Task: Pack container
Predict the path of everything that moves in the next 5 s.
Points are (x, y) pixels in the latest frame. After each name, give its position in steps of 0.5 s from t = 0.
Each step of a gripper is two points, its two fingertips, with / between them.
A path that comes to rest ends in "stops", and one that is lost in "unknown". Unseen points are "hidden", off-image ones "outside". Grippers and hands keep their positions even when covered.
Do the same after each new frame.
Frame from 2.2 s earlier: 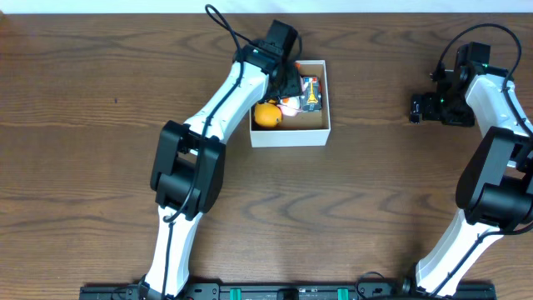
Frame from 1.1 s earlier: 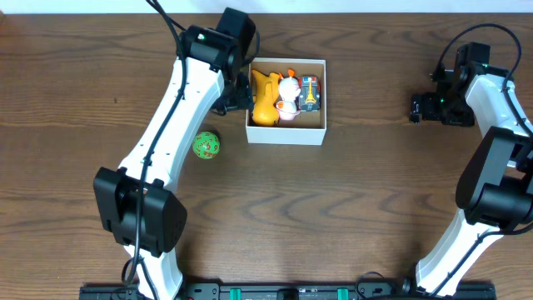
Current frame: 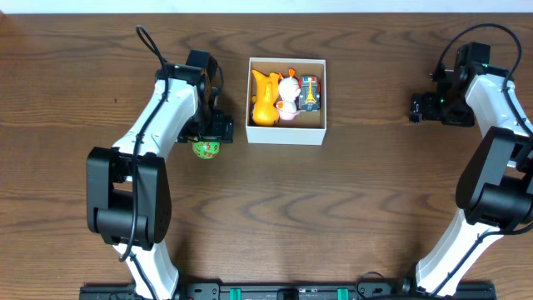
green patterned ball: (206, 145) (205, 145) (205, 146) (206, 138) (213, 97) (256, 67) (281, 91) (271, 107) (268, 111) (266, 115) (265, 117)
robot's left gripper: (187, 141)/(225, 142) (187, 144)/(225, 145) (186, 142)/(219, 141) (198, 141)/(211, 141) (211, 84)/(214, 83) (260, 59)/(263, 59) (279, 95)/(282, 95) (269, 102)/(272, 102) (252, 104)/(277, 109) (253, 104)/(276, 109) (264, 107)/(265, 107)

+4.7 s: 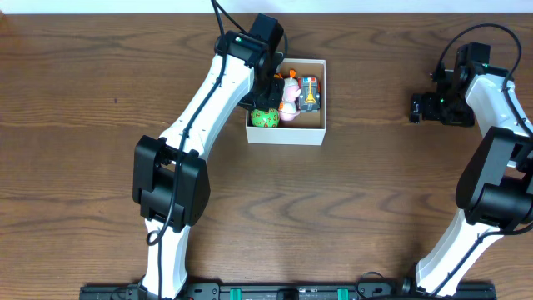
green patterned ball: (265, 117) (265, 117) (265, 118) (264, 118) (266, 116) (283, 119) (291, 121) stops
robot's left gripper: (264, 106)/(265, 106) (264, 107)/(265, 107) (266, 111)/(267, 111) (263, 111)/(263, 111) (264, 105)/(264, 106) (253, 86)/(254, 86) (248, 84)/(249, 84) (185, 77)/(189, 75) (129, 81)/(164, 61) (118, 83)/(153, 62) (118, 83)/(153, 62)

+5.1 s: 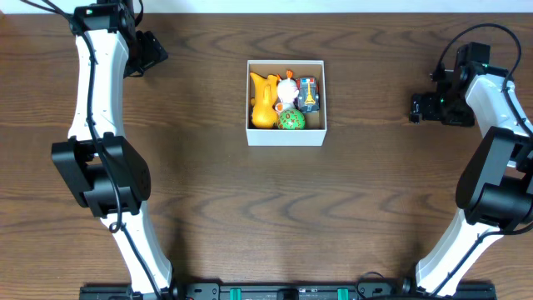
robot's right gripper: (411, 117)/(448, 121) (411, 117)/(448, 121) (411, 117)/(448, 121) (426, 94)/(468, 97) (456, 51)/(530, 43) (438, 118)/(506, 113) (400, 141)/(454, 135) (391, 158)/(442, 152) (383, 168)/(429, 163) stops

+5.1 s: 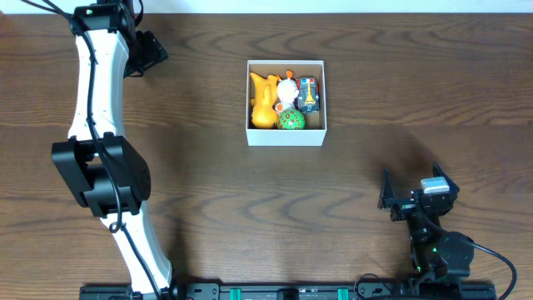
robot's left gripper: (118, 83)/(153, 62) (118, 83)/(153, 62) (115, 74)/(151, 55) (56, 55)/(109, 33) (46, 113)/(103, 88) (74, 154)/(123, 131) (92, 172)/(136, 152) (110, 171)/(152, 155) (115, 174)/(156, 158) (129, 175)/(169, 163) (133, 177)/(173, 166)

